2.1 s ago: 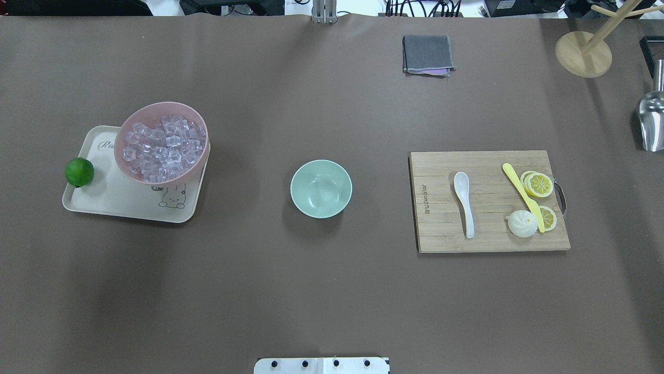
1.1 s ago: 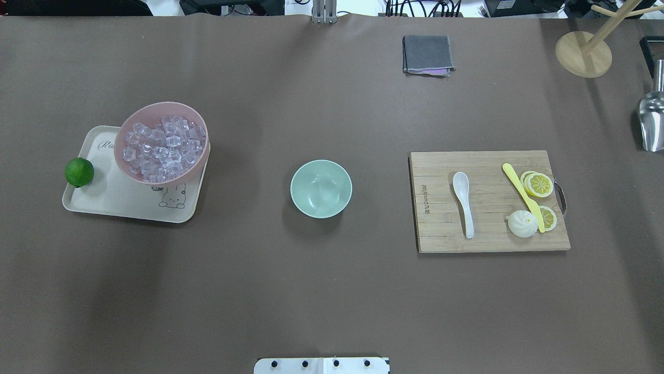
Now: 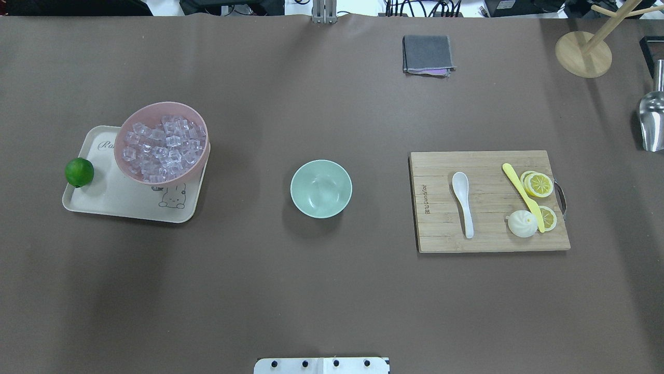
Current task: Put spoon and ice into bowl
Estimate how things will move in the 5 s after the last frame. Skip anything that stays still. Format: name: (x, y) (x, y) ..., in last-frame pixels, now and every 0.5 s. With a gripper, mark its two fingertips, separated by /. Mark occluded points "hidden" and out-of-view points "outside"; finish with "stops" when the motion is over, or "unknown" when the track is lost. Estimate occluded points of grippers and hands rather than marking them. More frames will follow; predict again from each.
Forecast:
robot's left gripper: outside outside outside outside outside outside (6, 89)/(52, 88) (51, 91)/(97, 86) (92, 105)/(135, 99) (125, 115)/(153, 108) (123, 115)/(150, 104)

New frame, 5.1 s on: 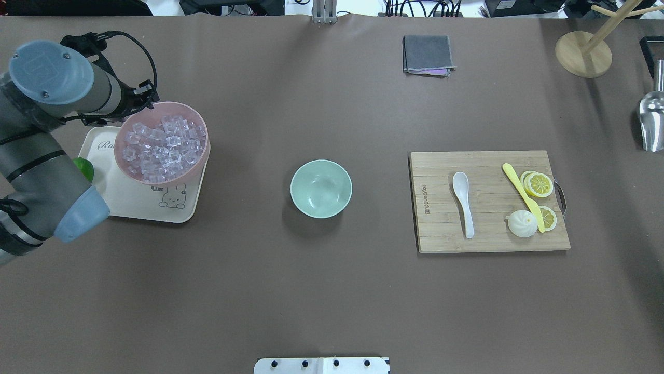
clear ice cube: (155, 136) (155, 136) (155, 136) (155, 136) (155, 136) (155, 136) (154, 134) (151, 127) (154, 112) (181, 95) (228, 83)
robot's left gripper: (124, 118)/(151, 106) (137, 134)/(162, 121) (135, 136)/(160, 124) (134, 137)/(158, 125) (135, 137)/(158, 126) (136, 137)/(158, 127) (143, 133)/(153, 128) (141, 120)/(151, 115) (151, 106)/(161, 101) (189, 84)/(199, 78) (220, 81)/(231, 75)
robot's right gripper: outside outside outside outside outside outside outside outside (603, 161)/(643, 163) (521, 184)/(560, 185) (467, 196)/(505, 195)

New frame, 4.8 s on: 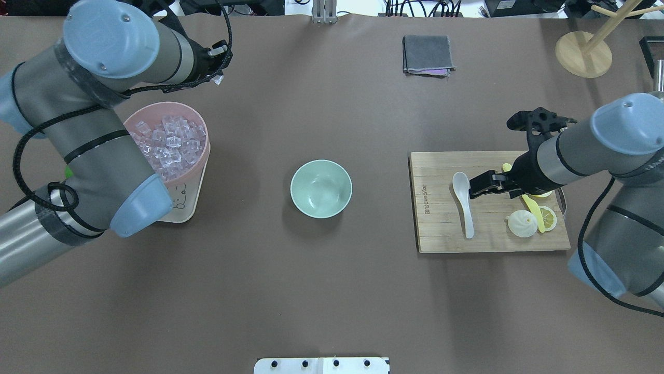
white spoon: (464, 203) (464, 203) (464, 203) (464, 203) (464, 202) (467, 201) (463, 178) (450, 163) (437, 159) (427, 162) (401, 173)
clear ice cube: (217, 78) (245, 94) (261, 116) (261, 118) (261, 118) (261, 118) hidden hidden hidden (317, 186) (322, 198)
robot's left gripper: (208, 77)/(219, 72) (242, 96)/(252, 91) (254, 112)/(264, 108) (255, 115)/(265, 111) (256, 115)/(266, 111) (257, 115)/(267, 110) (258, 117)/(268, 112) (285, 170)/(295, 167) (310, 189)/(320, 186) (306, 176)/(322, 171) (253, 141)/(295, 133)
robot's right gripper: (480, 192)/(518, 191) (457, 208)/(493, 205) (457, 215)/(488, 212) (455, 214)/(483, 211) (453, 209)/(479, 206) (466, 206)/(473, 206) (466, 187)/(473, 186) (445, 168)/(453, 168) (433, 163)/(440, 163) (425, 169)/(432, 169) (403, 179)/(410, 178)

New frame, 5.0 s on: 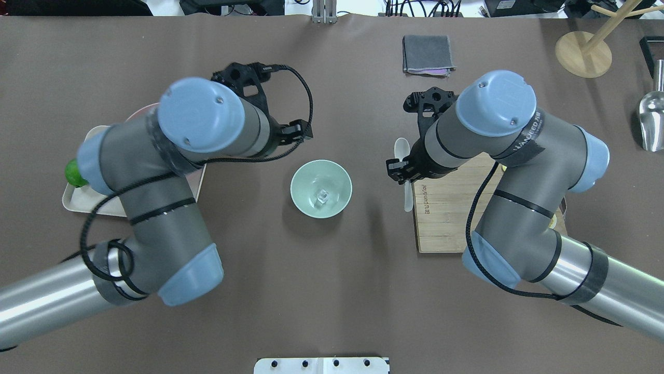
white spoon: (405, 171) (365, 186) (337, 194) (318, 198) (313, 203) stops
robot's left gripper: (259, 147)/(301, 138) (176, 79)/(223, 77) (149, 63)/(195, 64) (137, 59)/(184, 59) (110, 63)/(156, 64) (50, 61)/(97, 68) outside outside outside outside outside
robot's right gripper: (406, 178)/(414, 177) (367, 191)/(375, 190) (336, 199)/(344, 198) (316, 199)/(324, 199) (319, 171)/(350, 169) (423, 133)/(463, 121) (545, 129)/(585, 116) (630, 116)/outside outside outside outside

